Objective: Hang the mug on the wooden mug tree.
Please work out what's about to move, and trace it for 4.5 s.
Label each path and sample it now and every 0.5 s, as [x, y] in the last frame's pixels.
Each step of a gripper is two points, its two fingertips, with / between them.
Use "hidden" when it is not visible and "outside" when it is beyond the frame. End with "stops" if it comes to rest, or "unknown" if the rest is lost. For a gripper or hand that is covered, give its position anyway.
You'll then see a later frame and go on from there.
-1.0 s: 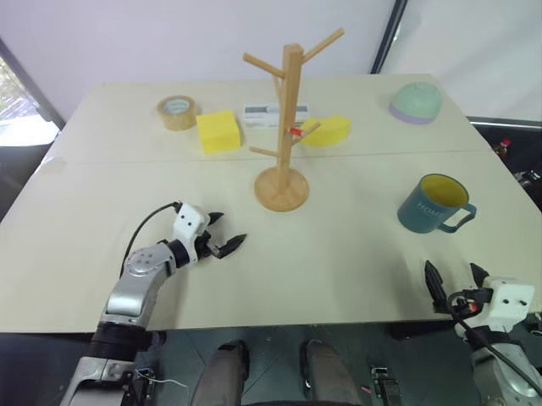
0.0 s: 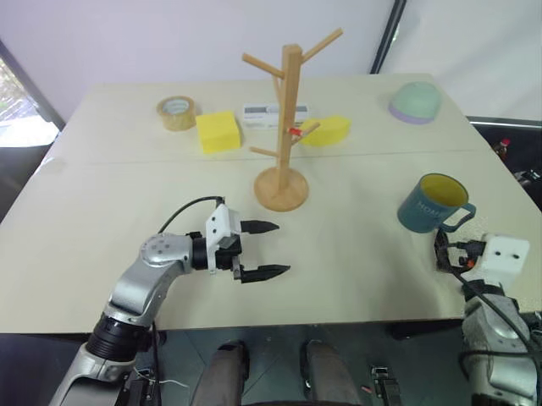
teal mug with yellow interior: [435, 204] [435, 205] [435, 201] [432, 203] [403, 198] [339, 190] [298, 180] [296, 172] [293, 164] [290, 160]
left gripper: [279, 227]/[290, 267] [281, 228]/[292, 269] [278, 228]/[290, 269] [277, 228]/[289, 268] [265, 220]/[278, 258] [234, 202]/[252, 236] [214, 188]/[235, 218] [203, 188]/[227, 211] [192, 188]/[220, 205] [174, 191]/[205, 202]
right gripper: [440, 228]/[474, 239] [446, 225]/[464, 228] [453, 218]/[461, 217] [448, 217]/[454, 215] [421, 202]/[426, 199] [361, 176]/[363, 171] [326, 158]/[328, 152] [341, 164]/[348, 158] [356, 171]/[368, 163] [363, 188]/[375, 183]

